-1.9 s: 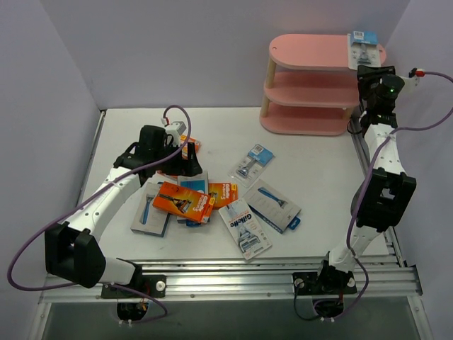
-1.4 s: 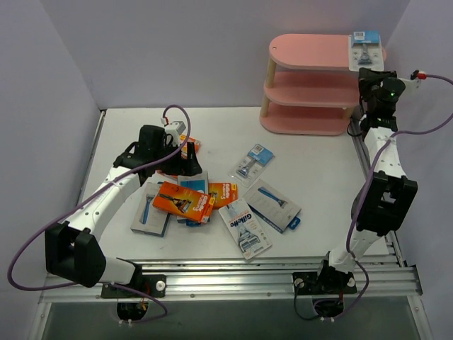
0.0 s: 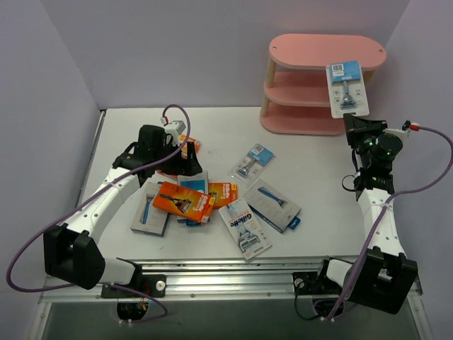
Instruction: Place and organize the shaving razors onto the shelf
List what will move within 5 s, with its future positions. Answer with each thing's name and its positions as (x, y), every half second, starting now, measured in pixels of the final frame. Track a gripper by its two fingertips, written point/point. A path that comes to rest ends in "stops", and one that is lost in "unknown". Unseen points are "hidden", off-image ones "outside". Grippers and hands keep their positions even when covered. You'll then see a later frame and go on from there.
blue and clear razor blister pack: (347, 89) (336, 136) (327, 123) (319, 109) (311, 97) (311, 94) (310, 91) (313, 94) (319, 100) (316, 107) (312, 109)
robot's right gripper: (346, 114)/(346, 114) (336, 112)/(336, 112) (329, 111)/(329, 111) (314, 86)/(314, 86) (308, 78)/(308, 78) (309, 67)/(309, 67) (305, 80)/(305, 80) (315, 89)/(315, 89) (327, 101)/(327, 101) (334, 117)/(334, 117) (333, 122)/(333, 122)

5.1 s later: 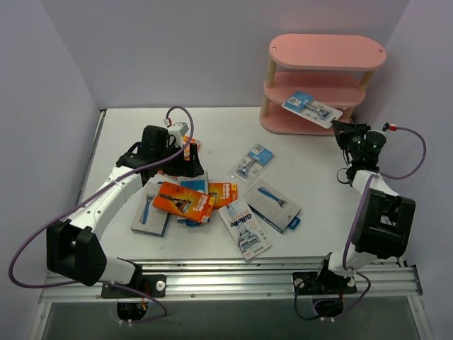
blue and clear razor blister pack: (311, 110) (321, 105) (328, 104) (319, 98) (308, 96) (302, 95) (301, 95) (301, 95) (306, 95) (324, 96) (336, 95)
robot's right gripper: (334, 121)/(334, 121) (344, 115)/(344, 115) (353, 113)/(353, 113) (341, 108)/(341, 108) (327, 105)/(327, 106) (317, 108)/(318, 109) (314, 106)/(314, 107) (312, 105)/(312, 105) (315, 110)/(315, 110) (334, 109)/(334, 109) (344, 107)/(344, 107)

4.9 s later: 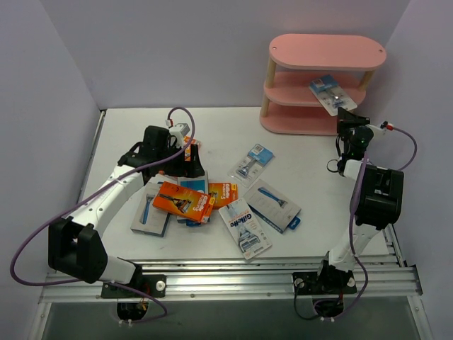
blue and clear razor blister pack: (333, 95) (346, 94) (348, 93) (346, 92) (344, 91) (343, 91) (343, 91) (342, 88) stops
robot's right gripper: (341, 108)/(341, 108) (350, 105)/(350, 105) (350, 105)/(350, 105) (348, 105)/(348, 105) (346, 104)/(346, 104) (344, 106)/(344, 106) (344, 104)/(344, 104) (344, 99)/(344, 101) (344, 96)/(343, 99) (342, 94)/(341, 99) (341, 94)/(340, 100)

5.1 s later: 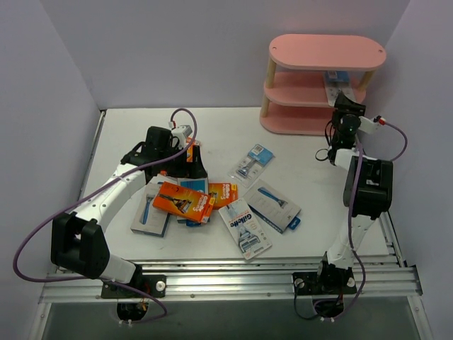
blue and clear razor blister pack: (251, 165) (251, 165) (251, 165) (251, 165) (251, 165) (251, 165) (251, 165) (249, 164) (246, 163) (247, 154) (254, 155)
robot's left gripper: (188, 173)/(207, 175) (188, 173)/(207, 175) (188, 173)/(207, 175) (187, 173)/(206, 174) (183, 171)/(203, 173) (175, 169)/(196, 170) (171, 165)/(192, 166) stops
robot's right gripper: (341, 94)/(340, 101) (338, 98)/(338, 108) (338, 97)/(338, 112) (337, 101)/(337, 117) (317, 123)/(322, 138) (260, 145)/(272, 152) (239, 155)/(251, 159) (242, 166)/(253, 169) (244, 165)/(245, 166) (241, 150)/(243, 150) (261, 156)/(262, 156)

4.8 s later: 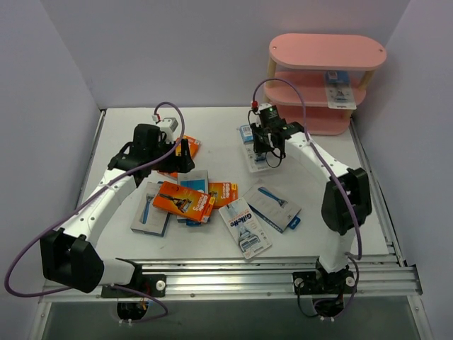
blue and clear razor blister pack: (253, 148) (256, 166) (244, 189) (243, 198) stops
robot's left gripper: (173, 164)/(194, 165) (172, 164)/(193, 166) (171, 164)/(193, 166) (172, 165)/(194, 167) (173, 166)/(195, 167) (176, 166)/(197, 168) (179, 167)/(200, 170) stops
robot's right gripper: (254, 149)/(256, 149) (259, 166)/(261, 165) (246, 197)/(247, 194) (244, 186)/(256, 170) (256, 181)/(270, 184) (262, 195)/(270, 201) (260, 206)/(266, 214) (260, 210)/(267, 218) (261, 218)/(268, 226) (261, 217)/(266, 224) (261, 216)/(263, 220)

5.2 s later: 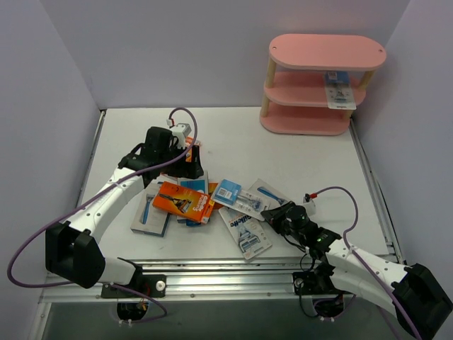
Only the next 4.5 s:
blue and clear razor blister pack: (241, 200) (239, 196) (240, 184) (265, 175) (292, 176) (309, 181) (309, 181) (308, 181) (297, 178) (285, 175)
robot's right gripper: (262, 214)/(263, 215) (262, 213)/(263, 213) (260, 195)/(261, 196) (283, 179)/(283, 180) (316, 155)/(316, 155) (323, 153)/(323, 155) (330, 177)/(334, 185) (329, 182)/(333, 189) (314, 178)/(318, 184) (299, 174)/(301, 178)

